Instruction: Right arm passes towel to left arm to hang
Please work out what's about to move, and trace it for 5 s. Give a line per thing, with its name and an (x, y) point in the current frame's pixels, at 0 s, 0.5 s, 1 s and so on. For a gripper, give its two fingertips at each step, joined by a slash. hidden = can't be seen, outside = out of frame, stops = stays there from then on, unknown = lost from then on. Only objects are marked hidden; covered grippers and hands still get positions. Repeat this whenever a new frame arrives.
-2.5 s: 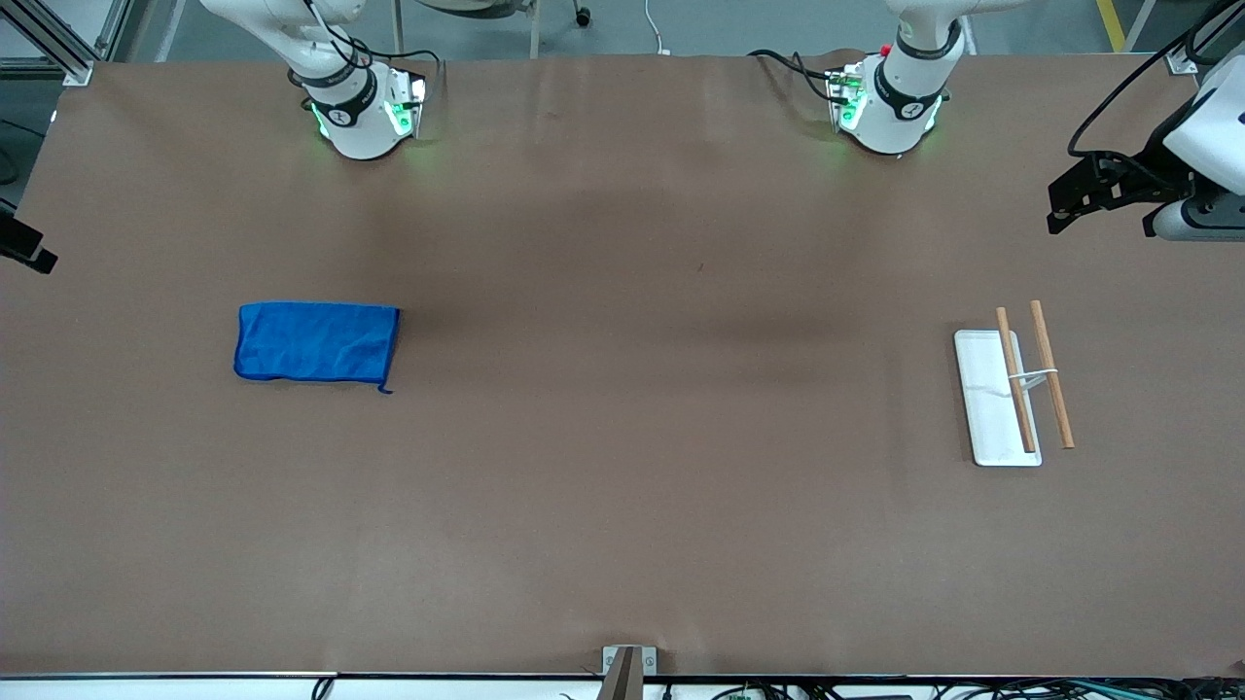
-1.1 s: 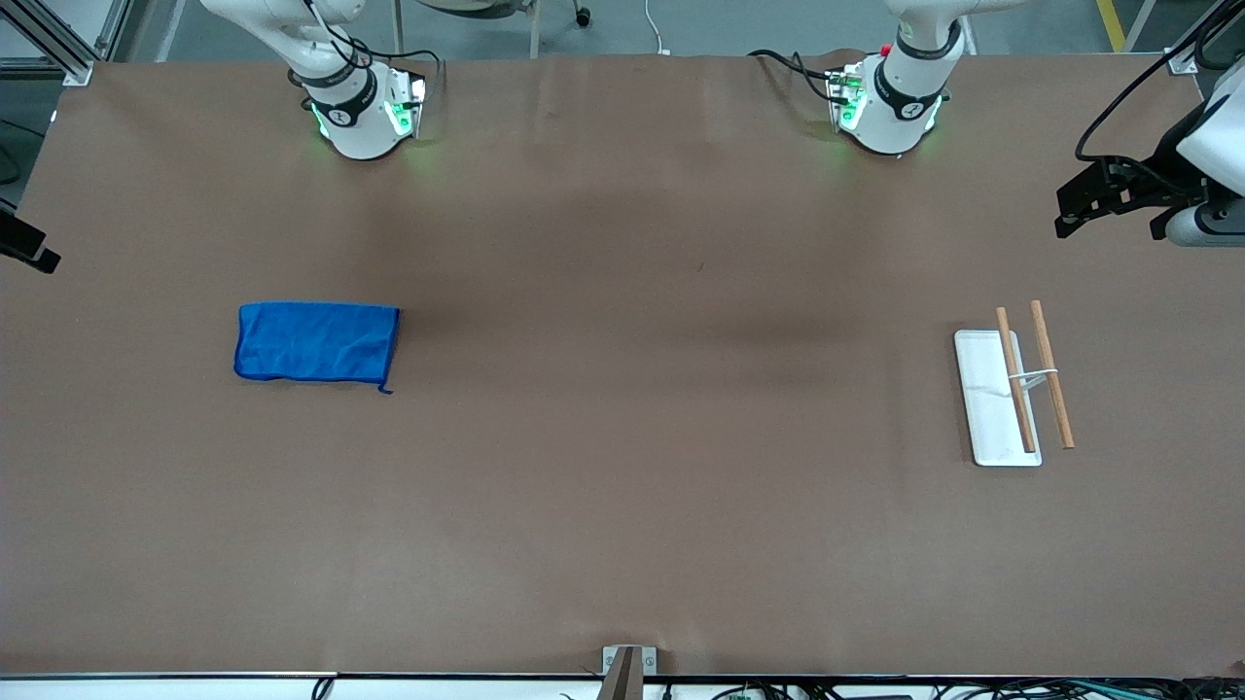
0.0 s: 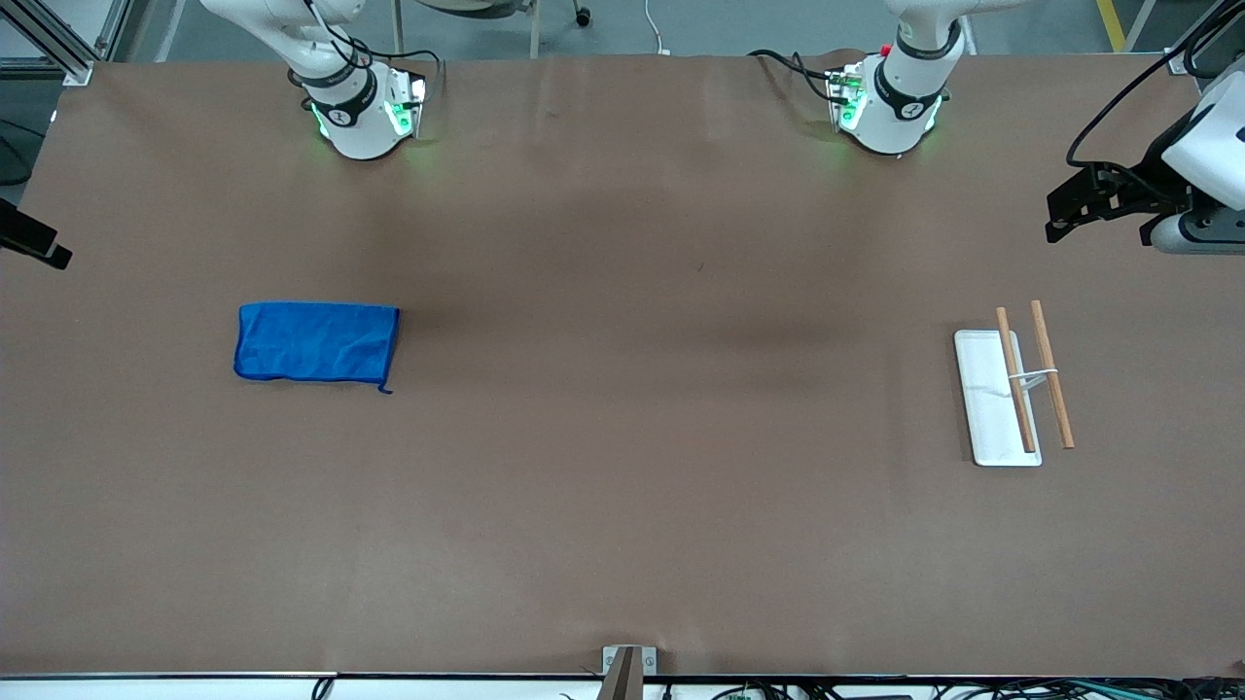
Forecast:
blue towel: (317, 342) (317, 342) (317, 342) (317, 342) (317, 342) (305, 344) (279, 342) (361, 350) (497, 338) (602, 320) (649, 307)
robot's left gripper: (1051, 236)/(1137, 239) (1052, 236)/(1138, 239) (1053, 237)/(1139, 240) (1054, 238)/(1140, 241) (1052, 243)/(1137, 246) (1052, 244)/(1138, 246) (1034, 240)/(1112, 247) (906, 298)/(952, 312) (802, 313)/(820, 323) (707, 318)/(705, 326) (683, 318)/(671, 324)
robot's right gripper: outside/(65, 261) (84, 298)/(153, 307) (220, 343)/(274, 346) (275, 341)/(321, 341) (287, 342)/(323, 341) (298, 336)/(302, 336) (263, 331)/(266, 331) (347, 337)/(350, 336) (485, 321)/(487, 320) (598, 297)/(600, 296) (644, 286)/(646, 285)

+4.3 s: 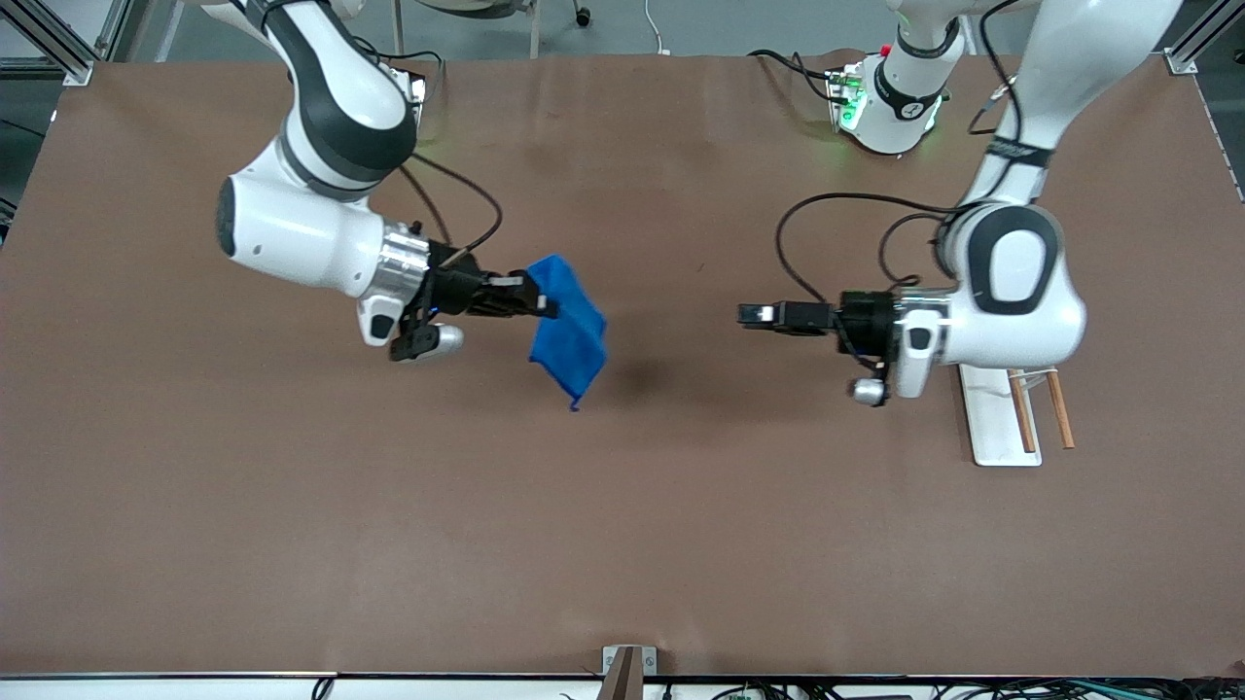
blue towel: (568, 329) (643, 310) (653, 304) (655, 305) (657, 306) (671, 320) (782, 362) (879, 374) (966, 377) (1013, 377) (1034, 373)
robot's left gripper: (740, 313)/(745, 320) (689, 325)/(682, 334) (688, 304)/(671, 311) (702, 306)/(686, 311) (690, 307)/(689, 307) (714, 312)/(713, 312) (804, 318)/(803, 318) (928, 342)/(928, 342) (1013, 345)/(1013, 345) (1077, 342)/(1077, 342) (1131, 335)/(1132, 335)
robot's right gripper: (553, 311)/(555, 310) (631, 290)/(633, 289) (646, 285)/(647, 285) (645, 287)/(647, 287) (645, 288)/(647, 287) (642, 290)/(647, 288) (518, 361)/(551, 354) (310, 397)/(361, 395) (128, 348)/(190, 356) outside/(63, 252) outside/(54, 236)

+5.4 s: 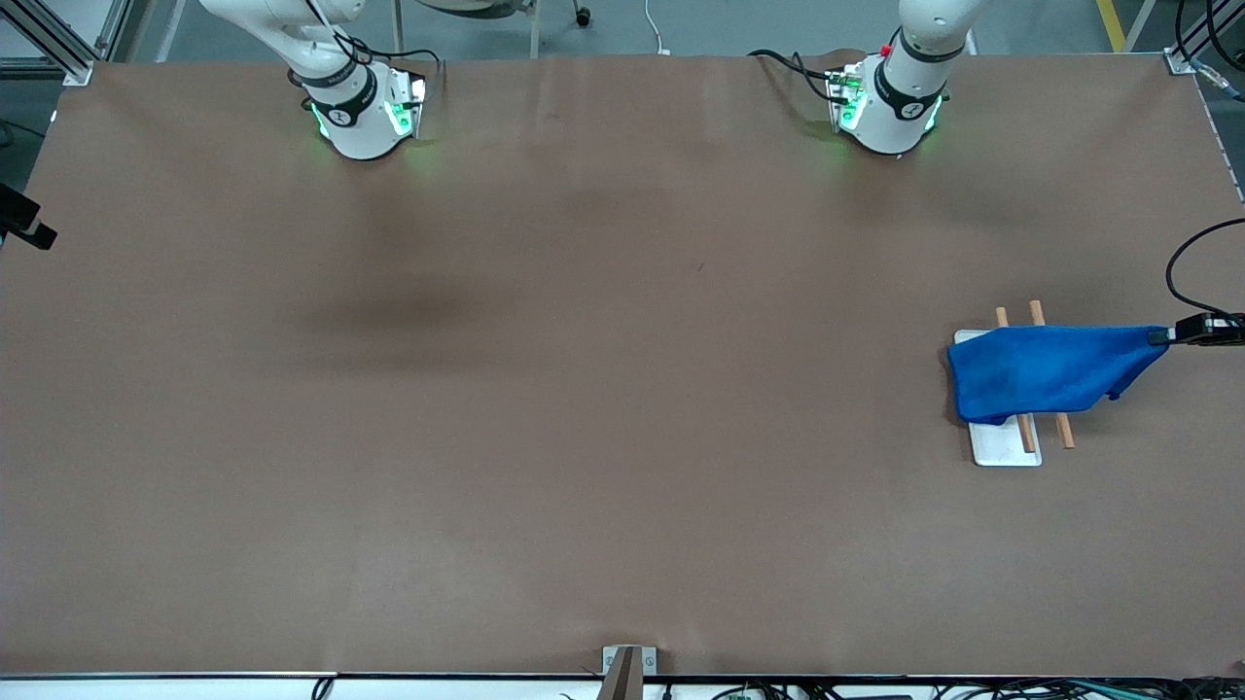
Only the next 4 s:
blue towel: (1051, 369) (1040, 369) (1016, 371) stops
robot's left gripper: (1150, 340)/(1150, 340) (1145, 353)/(1155, 355) (1176, 357)/(1219, 365) (1188, 377)/(1239, 373) (1099, 388)/(1155, 371) (1034, 365)/(1110, 353) (1057, 284)/(1146, 275) (1039, 210)/(1127, 208) (1033, 205)/(1118, 203)

